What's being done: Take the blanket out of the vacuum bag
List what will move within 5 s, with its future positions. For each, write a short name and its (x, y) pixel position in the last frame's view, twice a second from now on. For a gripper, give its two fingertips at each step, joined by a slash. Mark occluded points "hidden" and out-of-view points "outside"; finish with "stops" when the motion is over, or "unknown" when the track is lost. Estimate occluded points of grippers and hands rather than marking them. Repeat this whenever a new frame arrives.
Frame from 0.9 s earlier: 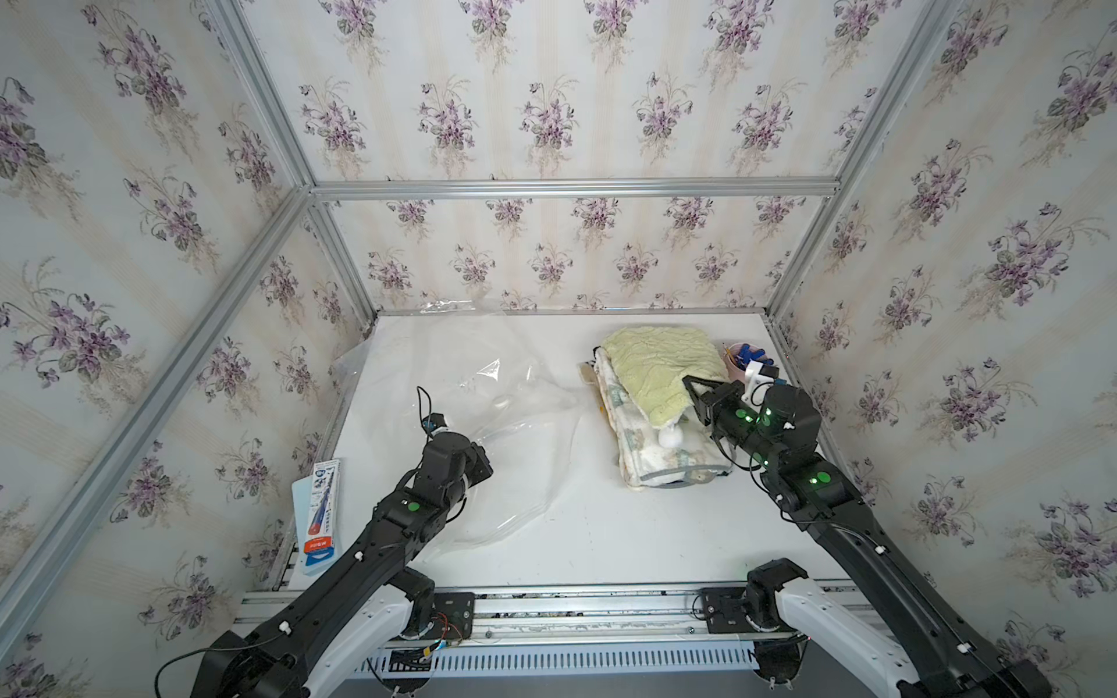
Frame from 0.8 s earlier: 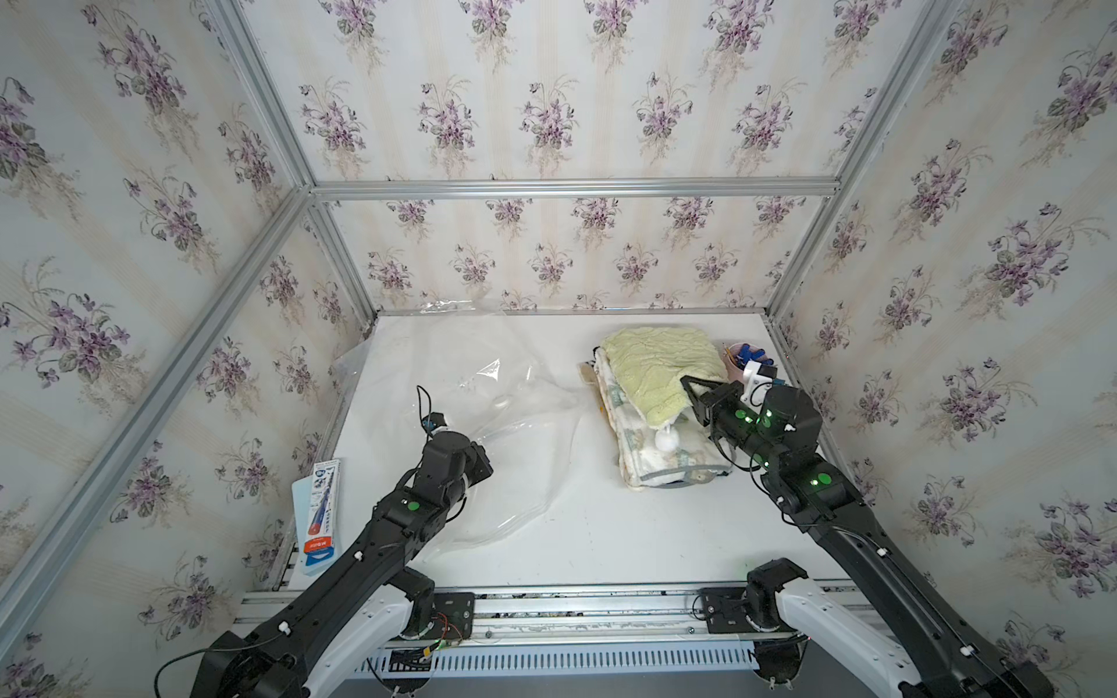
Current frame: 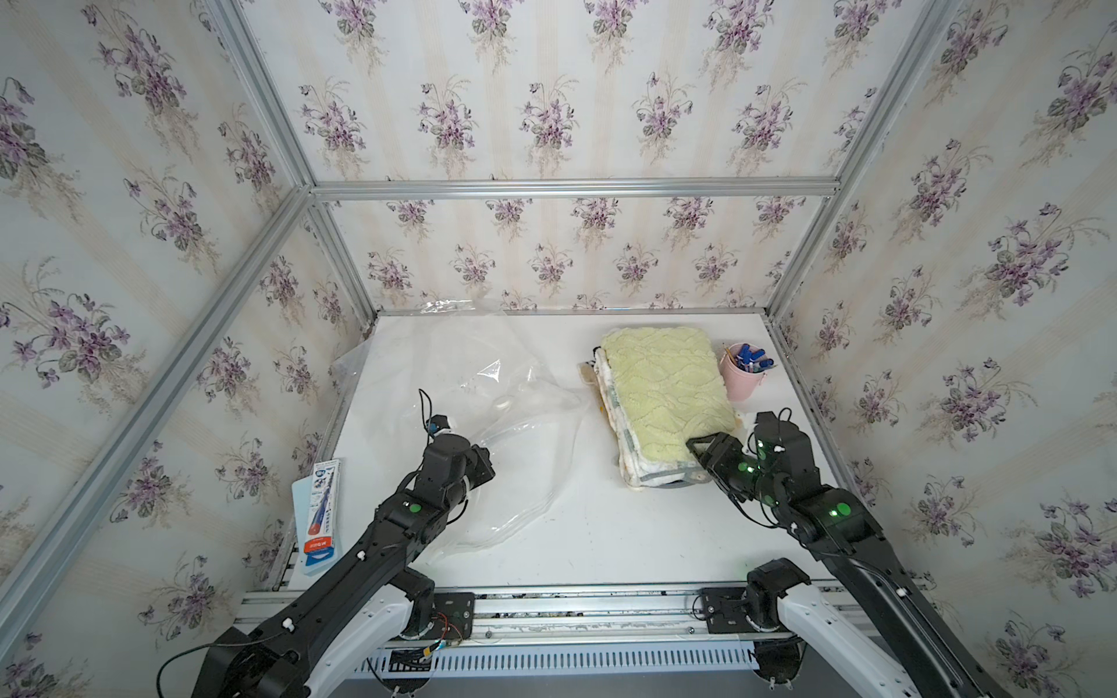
yellow-green quilted blanket: (668, 393) (668, 393) (668, 393) (665, 396) (660, 397) (655, 396) (622, 376) stops
folded white patterned blanket: (663, 417) (663, 417) (663, 417) (661, 420) (655, 417) (650, 412) (618, 390) stops
robot's left gripper: (482, 454)/(488, 451) (482, 455)/(488, 452) (482, 459)/(489, 455) (485, 460)/(492, 457) (484, 457)/(492, 453) (483, 456)/(491, 453) (475, 457)/(484, 453) (465, 438)/(506, 429) (440, 374)/(491, 370) (409, 390)/(457, 384) (403, 424)/(446, 415)
robot's right gripper: (690, 443)/(705, 460) (696, 447)/(707, 452) (628, 392)/(647, 392) (628, 427)/(647, 430) (685, 394)/(705, 406) (664, 418)/(678, 431) (629, 383)/(636, 399) (643, 350)/(654, 365) (683, 354)/(721, 366) (680, 378)/(725, 383) (676, 403)/(720, 399)

